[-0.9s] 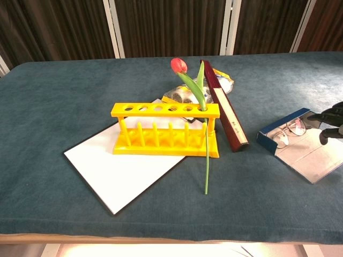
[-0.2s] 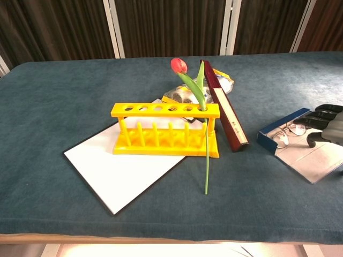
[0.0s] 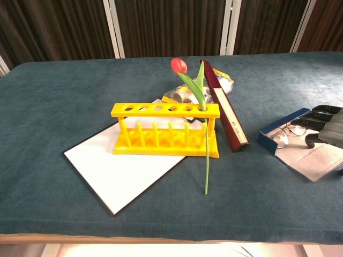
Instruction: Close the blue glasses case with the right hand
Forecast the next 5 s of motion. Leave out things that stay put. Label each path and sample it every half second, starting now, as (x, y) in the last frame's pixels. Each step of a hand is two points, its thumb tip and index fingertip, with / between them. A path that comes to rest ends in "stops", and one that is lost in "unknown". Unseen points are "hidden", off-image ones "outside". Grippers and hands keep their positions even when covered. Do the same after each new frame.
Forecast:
blue glasses case: (302, 144) (301, 143) (296, 135) (295, 134) (294, 129) (290, 120) (291, 114) (292, 110) (290, 109) (288, 109) (287, 112)
wire-rimmed eyeglasses: (288, 133) (288, 132) (285, 129) (285, 129) (285, 125) (284, 118) hidden hidden hidden hidden hidden
right robot hand: (339, 173)/(312, 147) (332, 169)/(315, 149) (326, 151)/(314, 140) (317, 151)/(320, 141) (312, 147)/(322, 140) (307, 134)/(318, 128) (298, 117)/(309, 110) (289, 100)/(297, 99) (284, 94)/(289, 94) (284, 95)/(289, 95) (302, 104)/(292, 78)

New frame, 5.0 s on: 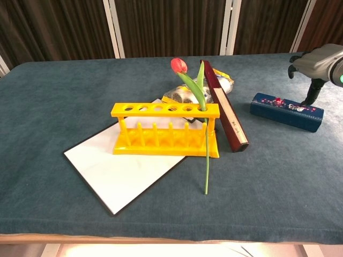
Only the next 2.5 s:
right robot hand: (302, 104)/(292, 78) (308, 110)/(294, 80) (312, 119)/(303, 96) (308, 122)/(304, 101) outside outside

